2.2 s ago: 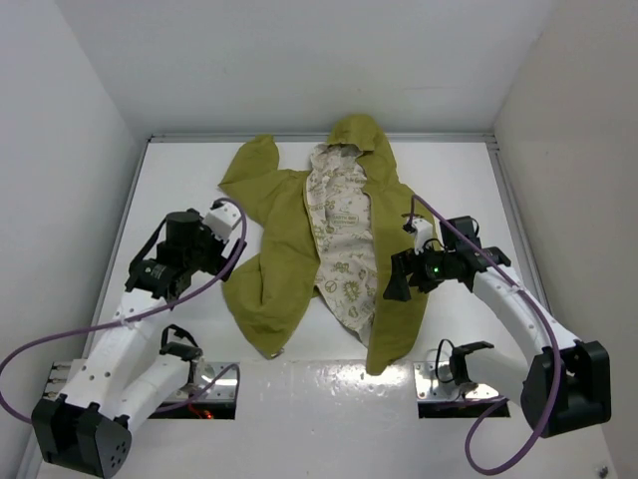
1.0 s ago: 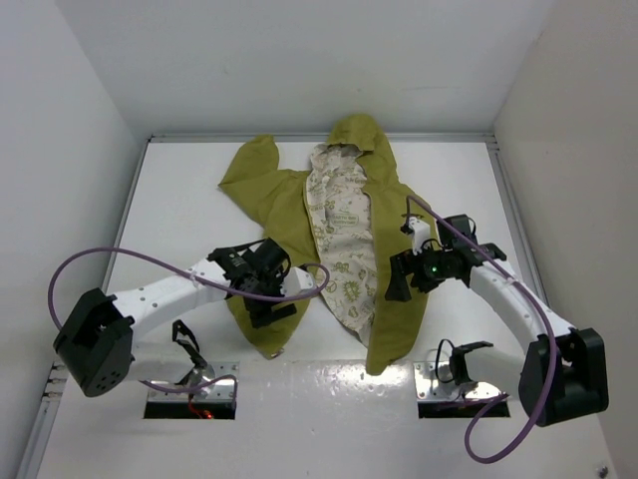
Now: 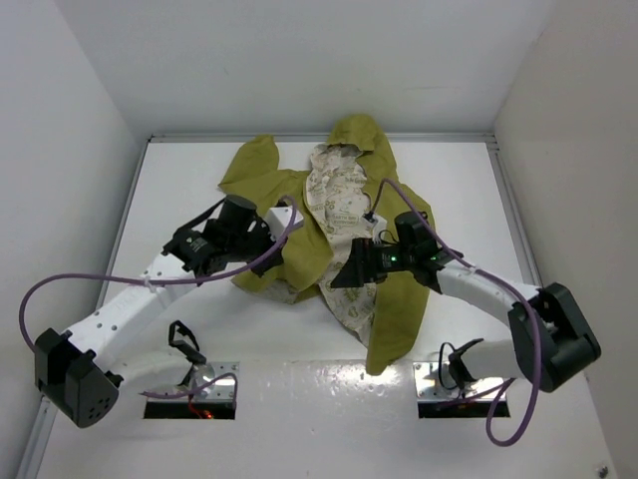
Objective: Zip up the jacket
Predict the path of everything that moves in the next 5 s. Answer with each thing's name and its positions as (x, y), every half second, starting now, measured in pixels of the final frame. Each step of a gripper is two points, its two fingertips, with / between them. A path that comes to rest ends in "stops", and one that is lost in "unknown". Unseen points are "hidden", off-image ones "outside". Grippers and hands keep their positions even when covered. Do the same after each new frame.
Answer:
robot's left gripper: (282, 260)/(282, 260) (288, 250)/(288, 250) (286, 240)/(286, 240) (276, 228)/(277, 228) (252, 221)/(270, 234) (243, 230)/(262, 251) (258, 247)/(268, 267) (270, 245)/(272, 270) (276, 255)/(276, 267) (276, 260)/(276, 262) (276, 260)/(276, 265)
robot's right gripper: (331, 283)/(347, 280) (306, 277)/(318, 271) (297, 262)/(307, 257) (296, 253)/(296, 253) (281, 249)/(282, 249) (285, 257)/(285, 258) (268, 242)/(268, 242) stops

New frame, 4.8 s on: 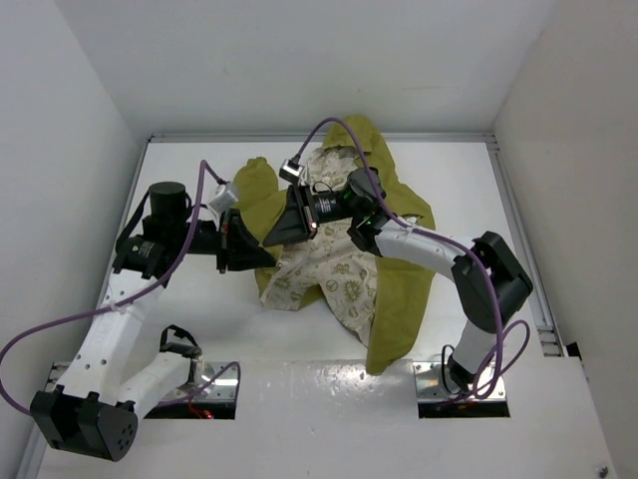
olive green hooded jacket: (341, 236) (341, 236) (341, 236) (341, 236) (340, 237) (339, 236) (336, 226) (334, 226) (335, 225) (338, 221) (341, 223)
robot's left gripper: (276, 261)/(276, 262) (277, 261)/(276, 266) (280, 266)/(280, 266) (274, 258)/(274, 258) (267, 240)/(267, 240) (259, 236)/(259, 236) (258, 234)/(258, 234) (258, 231)/(258, 231) (264, 239)/(264, 239) (261, 240)/(261, 240) (257, 243)/(257, 243)
robot's right gripper: (263, 241)/(263, 241) (266, 239)/(266, 239) (268, 236)/(267, 243) (339, 275)/(347, 274) (383, 347)/(402, 340) (390, 344)/(395, 342) (389, 296)/(389, 296) (388, 274)/(389, 274) (399, 261)/(400, 261) (446, 252)/(446, 252) (471, 244)/(472, 245)

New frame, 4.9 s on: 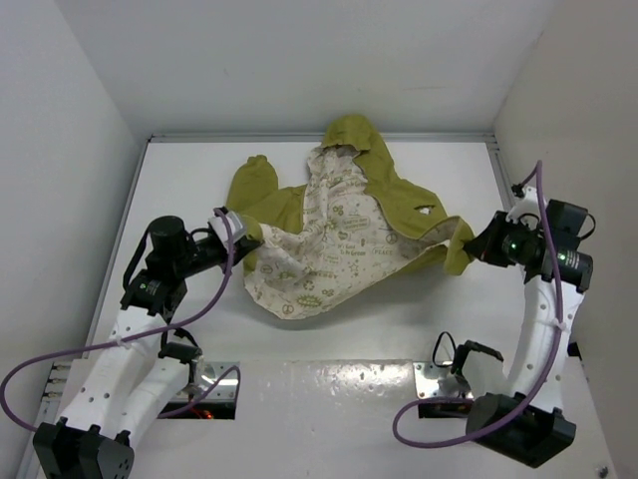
olive green hooded jacket: (341, 222) (342, 229) (344, 235) (345, 237) (345, 237) (345, 237) (344, 237) (344, 237) (341, 235) (335, 231) (331, 228)
robot's left gripper: (259, 242)/(259, 242) (251, 242)/(251, 242) (283, 243)/(283, 243) (279, 244)/(279, 244) (274, 239)/(274, 239) (265, 241)/(265, 241) (264, 240)/(264, 240) (265, 241)/(265, 241) (274, 251)/(274, 251) (292, 262)/(292, 263) (293, 247)/(293, 247)
robot's right gripper: (467, 246)/(468, 247) (464, 237)/(464, 237) (394, 305)/(398, 301) (384, 312)/(404, 305) (385, 345)/(406, 338) (371, 347)/(393, 341) (376, 352)/(397, 348) (383, 353)/(385, 352) (371, 306)/(372, 306) (337, 255)/(337, 255) (322, 249)/(323, 248)

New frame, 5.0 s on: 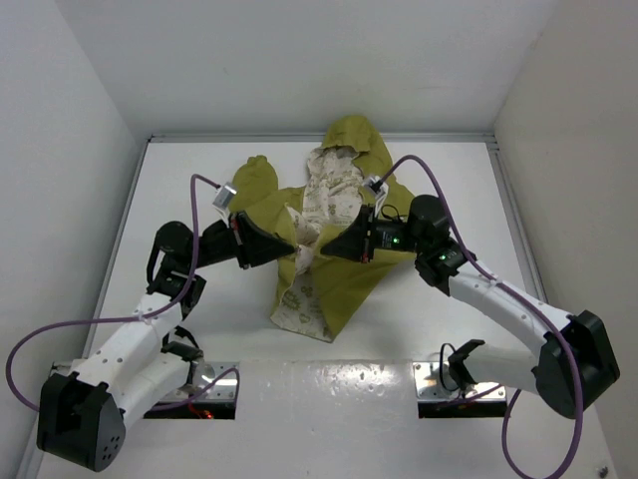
robot's right gripper: (322, 247)/(322, 247) (320, 240)/(320, 239) (312, 239)/(312, 239) (310, 238)/(311, 238) (310, 238)/(310, 238) (309, 239)/(309, 239) (308, 240)/(309, 240) (307, 245)/(307, 245) (308, 251)/(308, 251) (312, 260)/(312, 259) (314, 263)/(314, 262)

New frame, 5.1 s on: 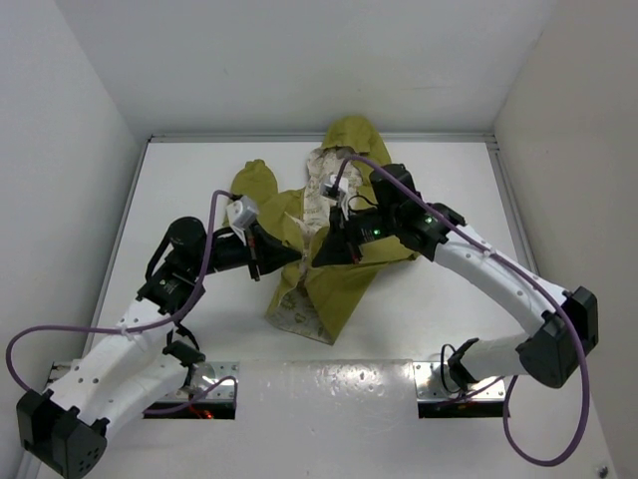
robot's left gripper: (301, 252)/(301, 252) (299, 252)/(299, 252) (301, 258)/(301, 258) (303, 259)/(303, 260) (303, 251)/(304, 251) (305, 252)/(305, 253) (306, 253)/(306, 254) (305, 254)/(305, 254) (283, 225)/(283, 225) (292, 243)/(292, 243) (296, 247)/(296, 247)
robot's right gripper: (313, 262)/(313, 262) (312, 266)/(312, 265) (314, 272)/(314, 272) (317, 265)/(317, 263) (312, 258)/(311, 255) (313, 259)/(313, 258) (313, 268)/(313, 267) (314, 274)/(314, 273) (315, 291)/(315, 290) (311, 267)/(313, 265) (305, 257)/(305, 257)

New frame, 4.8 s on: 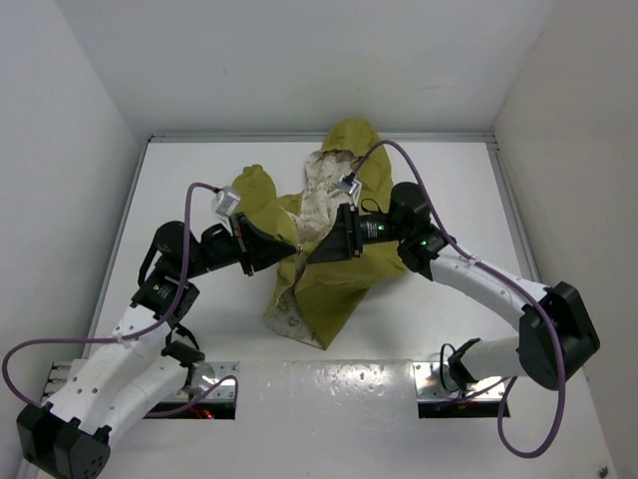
robot's left gripper: (295, 247)/(295, 247) (296, 246)/(296, 246) (278, 228)/(290, 239) (279, 257)/(283, 261) (287, 265)/(291, 269) (295, 262)/(299, 265) (297, 263)/(302, 265) stops
robot's right gripper: (307, 258)/(308, 258) (304, 256)/(304, 256) (309, 285)/(309, 284) (310, 286)/(310, 286) (309, 278)/(310, 278) (306, 274)/(306, 274) (302, 271)/(303, 271) stops

